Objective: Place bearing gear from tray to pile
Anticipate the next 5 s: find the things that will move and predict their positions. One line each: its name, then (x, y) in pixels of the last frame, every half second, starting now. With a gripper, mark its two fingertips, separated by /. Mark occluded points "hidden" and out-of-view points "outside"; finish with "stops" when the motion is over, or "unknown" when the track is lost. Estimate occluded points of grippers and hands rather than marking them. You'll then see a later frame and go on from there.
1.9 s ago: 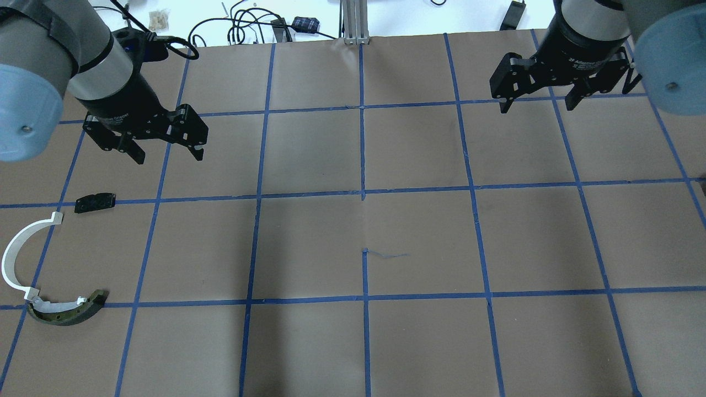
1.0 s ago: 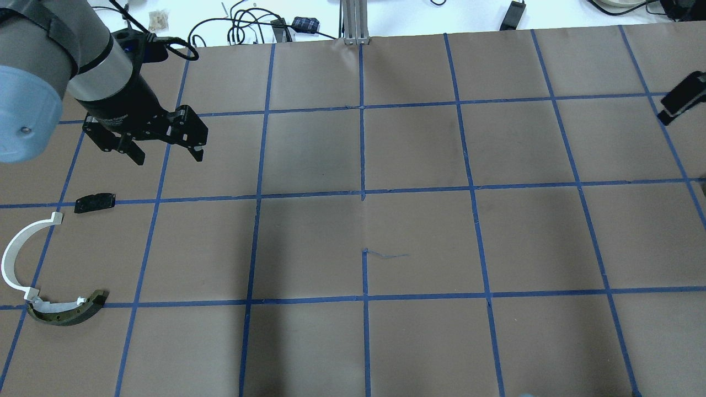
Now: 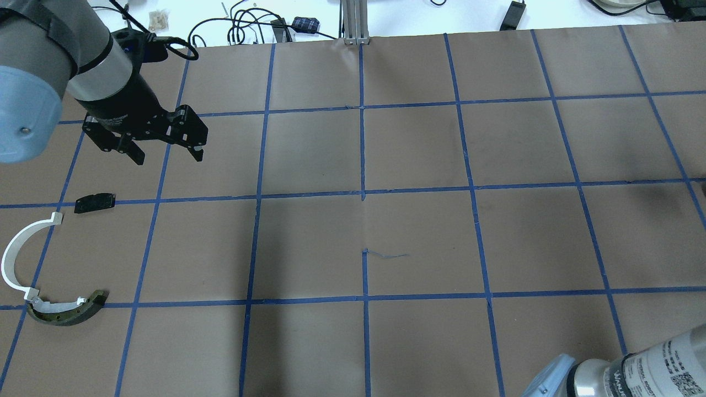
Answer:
robot's right gripper: outside outside outside outside outside outside outside outside outside outside (690, 186)/(700, 182)

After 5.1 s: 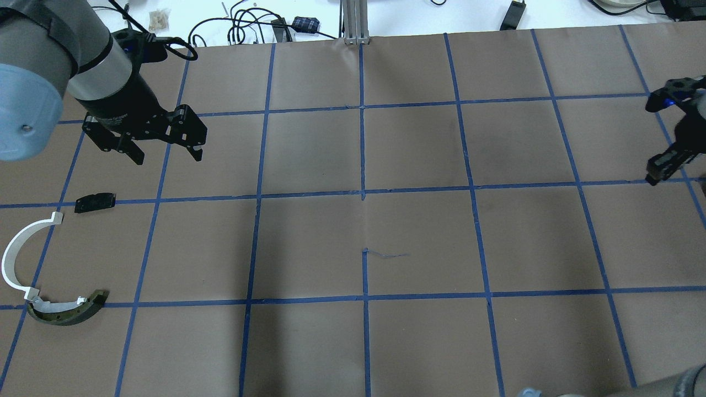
small black bearing gear: (651, 181) (517, 185) (395, 222) (362, 231) (356, 227) (341, 219) stops
robot's left gripper: (144, 161)/(198, 158) (144, 162)/(198, 158) (144, 161)/(198, 157) (147, 160)/(201, 156) (151, 154)/(204, 150) (180, 156)/(231, 154) (272, 167)/(317, 170) (314, 194)/(354, 204) (320, 209)/(356, 221) (324, 211)/(357, 222) (333, 217)/(349, 223)
robot's right gripper: (674, 185)/(684, 180) (531, 186)/(543, 184) (397, 228)/(409, 228) (361, 236)/(372, 235) (358, 223)/(378, 222) (445, 157)/(487, 155) (600, 147)/(643, 136) outside outside outside outside

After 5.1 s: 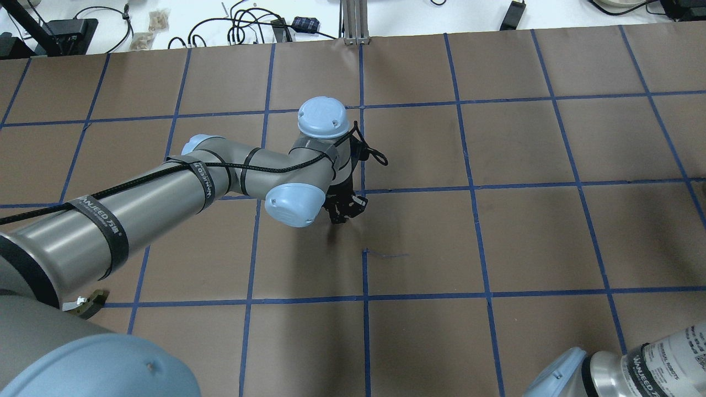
small black bearing gear: (340, 219) (337, 214) (274, 175) (151, 175) (69, 213) (53, 237) (60, 242) (65, 243) (69, 243) (63, 245) (61, 245)
robot's left gripper: (334, 218)/(348, 223) (335, 215)/(344, 218) (276, 176)/(286, 177) (145, 166)/(156, 166) (49, 218)/(59, 216) (48, 240)/(59, 239) (56, 242)/(65, 241) (62, 241)/(72, 241) (66, 244)/(76, 244) (58, 243)/(81, 242) (55, 240)/(85, 239)

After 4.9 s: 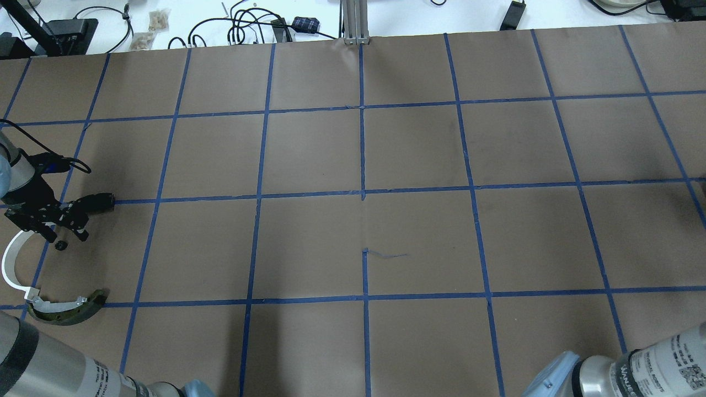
small black bearing gear: hidden (604, 153) (524, 166) (396, 185) (357, 194) (352, 199) (348, 204) stops
robot's left gripper: (54, 240)/(85, 239) (58, 235)/(87, 234) (57, 198)/(95, 201) (67, 181)/(104, 184) (103, 163)/(139, 167) (164, 143)/(200, 151) (252, 159)/(289, 167) (313, 178)/(350, 188) (325, 193)/(359, 203) (328, 199)/(359, 209) (335, 205)/(363, 214)
robot's right gripper: outside (687, 166)/(695, 161) (504, 161)/(516, 159) (379, 182)/(391, 183) (355, 198)/(368, 198) (419, 136)/(460, 128) (481, 110)/(536, 104) (469, 102)/(530, 95) (484, 84)/(547, 74) (488, 100)/(547, 92) (491, 111)/(549, 102)

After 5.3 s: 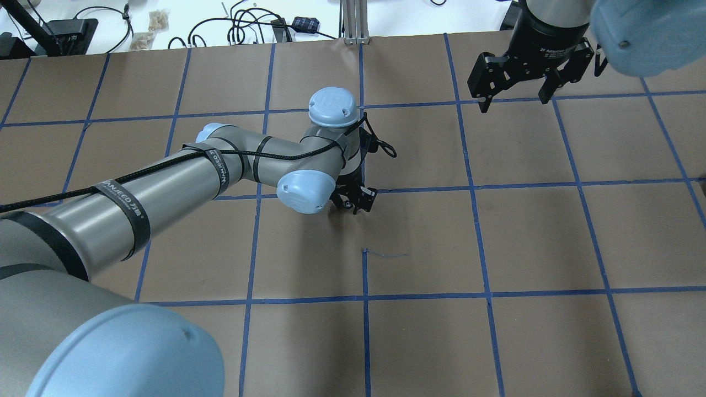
small black bearing gear: (347, 204) (339, 197) (270, 167) (170, 157) (123, 188) (75, 219) (57, 236) (65, 241) stops
robot's left gripper: (341, 209)/(359, 215) (343, 203)/(354, 207) (276, 166)/(288, 168) (146, 159)/(159, 158) (54, 202)/(66, 201) (42, 232)/(55, 231) (57, 241)/(68, 240) (59, 245)/(71, 244) (48, 242)/(77, 239) (54, 198)/(92, 199) (74, 140)/(121, 139)

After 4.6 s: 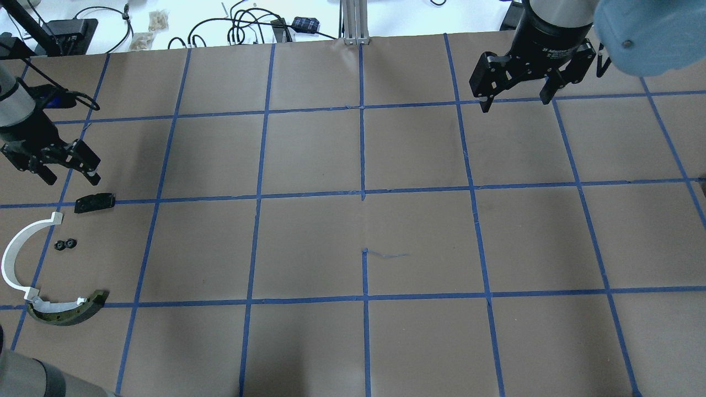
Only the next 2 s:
robot's left gripper: (56, 183)/(97, 183) (89, 128)/(138, 128) (144, 132)/(197, 128) (163, 147)/(216, 142) (159, 150)/(211, 144)

